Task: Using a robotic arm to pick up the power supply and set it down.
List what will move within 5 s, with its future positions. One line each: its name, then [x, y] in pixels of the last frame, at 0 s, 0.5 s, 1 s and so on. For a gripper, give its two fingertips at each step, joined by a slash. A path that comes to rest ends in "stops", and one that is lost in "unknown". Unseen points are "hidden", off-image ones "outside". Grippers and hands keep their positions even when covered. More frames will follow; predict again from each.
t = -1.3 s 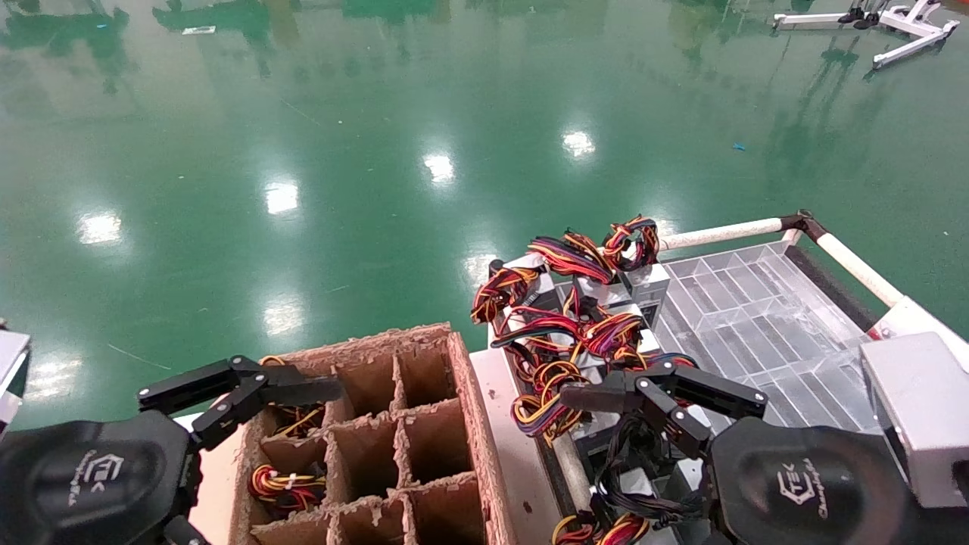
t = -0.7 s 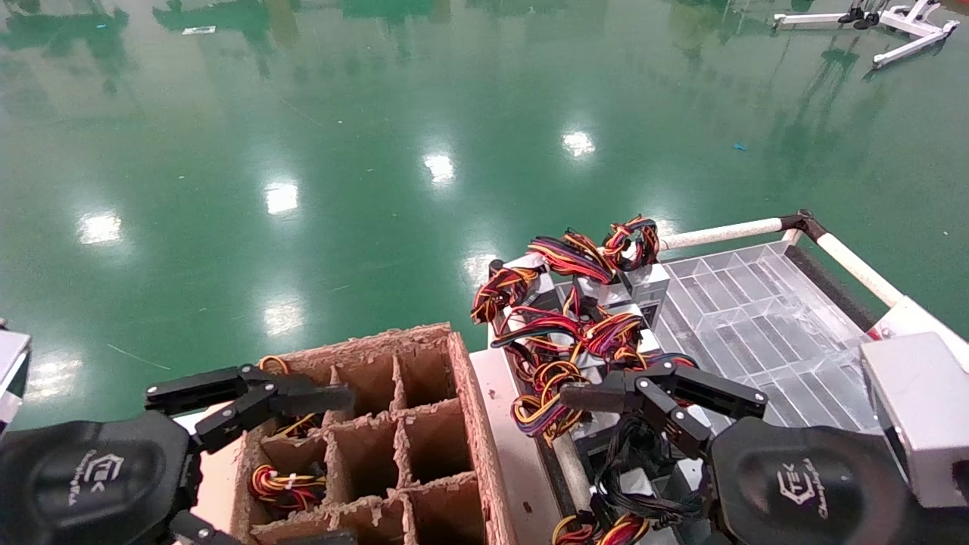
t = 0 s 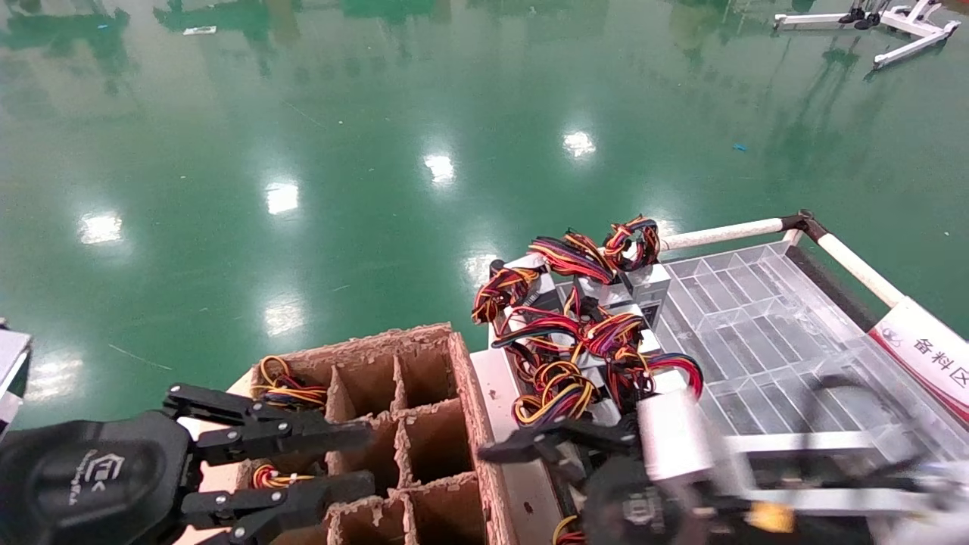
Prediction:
power supply with colored cable bundle: [294, 487] [294, 487] [294, 487] [294, 487] [294, 487] [294, 485] [289, 477] [291, 438] [341, 357] [562, 179] [614, 207]
robot's left gripper: [367, 487]/[366, 424] [371, 461]/[370, 446] [371, 457]/[371, 449] [370, 467]/[370, 440] [363, 500]/[362, 414] [346, 538]/[347, 391] outside/[341, 384] stops
robot's right gripper: outside/[495, 470] outside/[405, 468] outside/[336, 454] outside/[305, 461] [284, 535]/[294, 470] [285, 508]/[292, 478] [280, 471]/[283, 463] [261, 409]/[265, 402] [332, 259]/[336, 253] [535, 79]/[539, 74] [646, 145]/[649, 139]

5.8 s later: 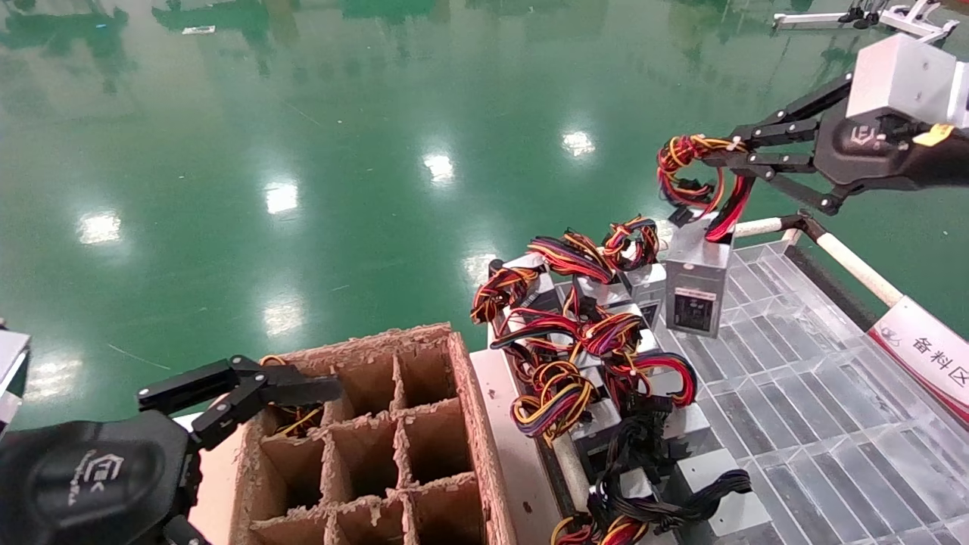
power supply with colored cable bundle: [698, 251] [691, 278] [681, 296] [670, 297] [666, 301] [669, 300] [666, 298] [674, 304] [681, 310] [685, 313] [685, 318]
robot's right gripper: [701, 183]/[702, 177] [697, 217]/[699, 212] [679, 226]/[680, 222] [660, 232]/[662, 228] [662, 251]/[663, 247] [664, 238]/[666, 234] [661, 229]/[664, 226] [683, 223]/[686, 222] [707, 247]/[710, 247] [716, 258]/[720, 258] [711, 257]/[723, 258]

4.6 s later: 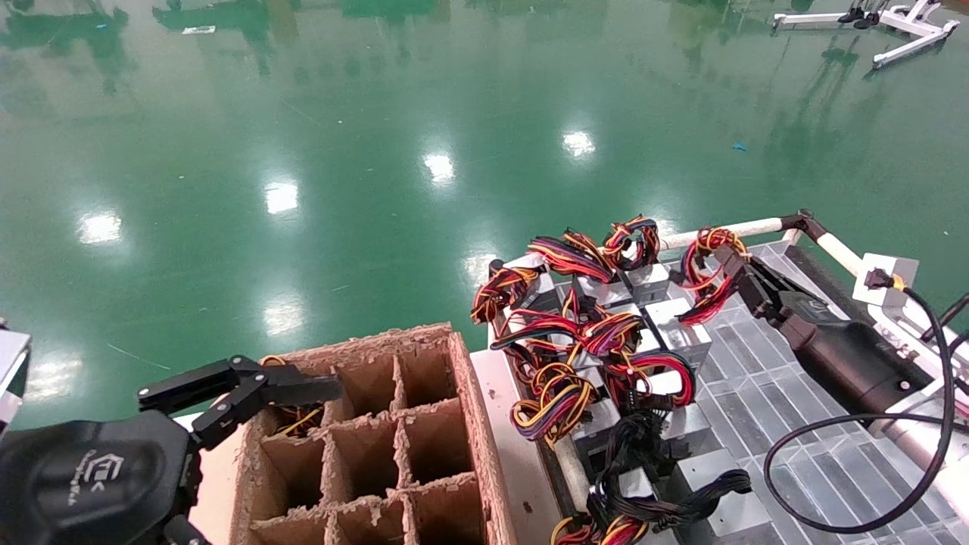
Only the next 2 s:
power supply with colored cable bundle: [686, 313] [685, 319] [684, 325] [678, 332] [675, 336]
robot's right gripper: [715, 258]/[720, 258] [709, 257]/[725, 258] [701, 259]/[734, 258] [685, 255]/[725, 250] [647, 253]/[681, 237]

